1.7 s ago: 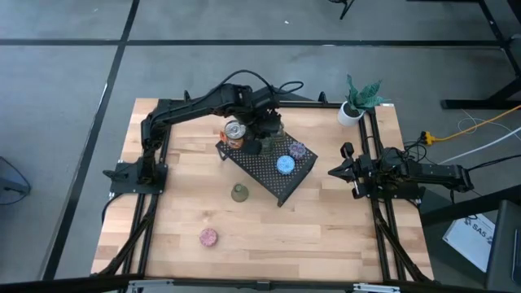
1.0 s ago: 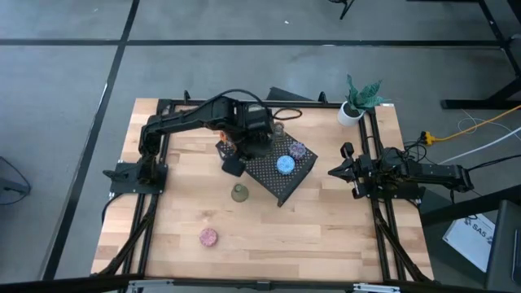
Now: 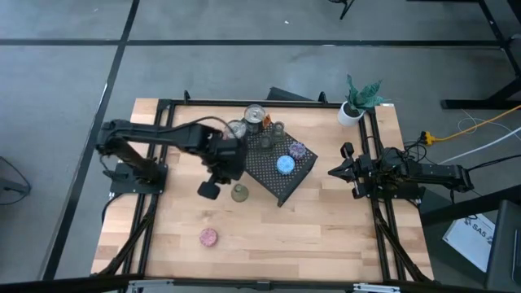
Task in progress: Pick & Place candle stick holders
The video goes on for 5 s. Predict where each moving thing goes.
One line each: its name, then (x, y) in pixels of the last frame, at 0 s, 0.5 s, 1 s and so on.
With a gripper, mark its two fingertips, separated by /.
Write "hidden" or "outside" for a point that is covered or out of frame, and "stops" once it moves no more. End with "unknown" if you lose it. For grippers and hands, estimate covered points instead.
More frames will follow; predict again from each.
robot's left gripper: (231, 183)/(231, 183) (220, 192)/(220, 192) (225, 184)/(223, 188) (228, 178)/(226, 188) (235, 174)/(234, 191) (236, 178)/(235, 195) (239, 176)/(239, 193) (243, 178)/(243, 195) (242, 181)/(242, 195) (242, 184)/(242, 194) (242, 186)/(242, 195)

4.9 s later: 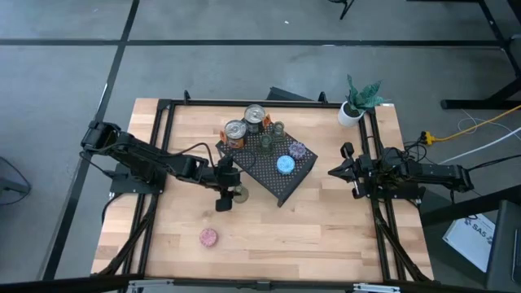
green glass candle holder: (240, 194) (240, 194) (239, 194) (242, 180) (245, 167) (247, 160) (248, 157) stops
robot's left gripper: (242, 185)/(242, 194) (240, 186)/(240, 196) (242, 181)/(242, 191) (246, 165)/(247, 175) (246, 150)/(248, 159) (249, 149)/(250, 159) (248, 143)/(250, 153) (251, 146)/(253, 155) (252, 145)/(254, 155) (254, 143)/(256, 155) (255, 142)/(257, 159)

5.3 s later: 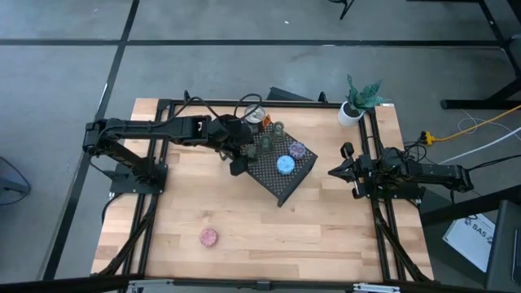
robot's left gripper: (255, 142)/(257, 159) (248, 139)/(250, 158) (237, 160)/(235, 180) (225, 188)/(219, 207) (212, 203)/(203, 223) (209, 218)/(196, 239) (211, 225)/(198, 245) (214, 227)/(203, 247) (217, 227)/(206, 247) stops

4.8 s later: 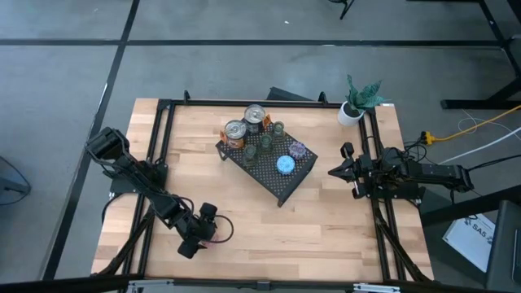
pink candle holder: (209, 238) (210, 239) (210, 240) (216, 236) (228, 224) (243, 205) (245, 199) (248, 196) (253, 193) (257, 190) (260, 187)
robot's left gripper: (218, 229)/(208, 248) (217, 231)/(208, 247) (218, 233)/(210, 248) (220, 231)/(213, 248) (235, 216)/(231, 234) (247, 196)/(248, 213) (247, 192)/(250, 208) (249, 187)/(252, 202) (255, 185)/(259, 200) (261, 180)/(263, 197) (266, 175)/(267, 193)

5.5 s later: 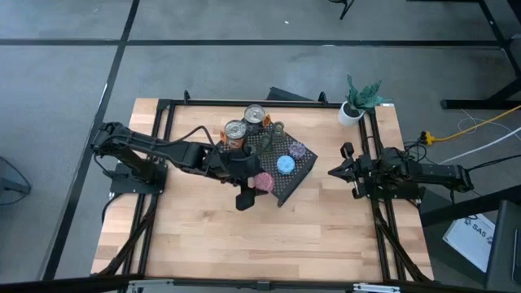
pink candle holder: (264, 183) (264, 184) (264, 185) (264, 187) (268, 188) (274, 189) (275, 188) (274, 184) (273, 181) stops
robot's left gripper: (267, 174)/(268, 191) (267, 174)/(268, 192) (266, 173)/(268, 192) (266, 177)/(269, 195) (270, 179)/(273, 197) (278, 182)/(282, 199) (276, 176)/(281, 192) (274, 173)/(279, 189) (273, 169)/(278, 185) stops

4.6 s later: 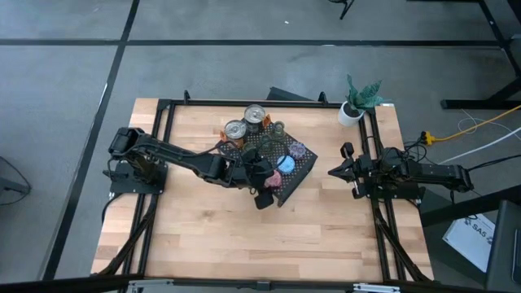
robot's left gripper: (273, 170)/(278, 186) (273, 169)/(278, 185) (273, 167)/(279, 184) (273, 167)/(279, 184) (273, 166)/(279, 182) (273, 166)/(280, 183) (273, 165)/(280, 184) (279, 173)/(284, 191) (279, 183)/(280, 194) (266, 177)/(266, 180) (247, 171)/(247, 171)

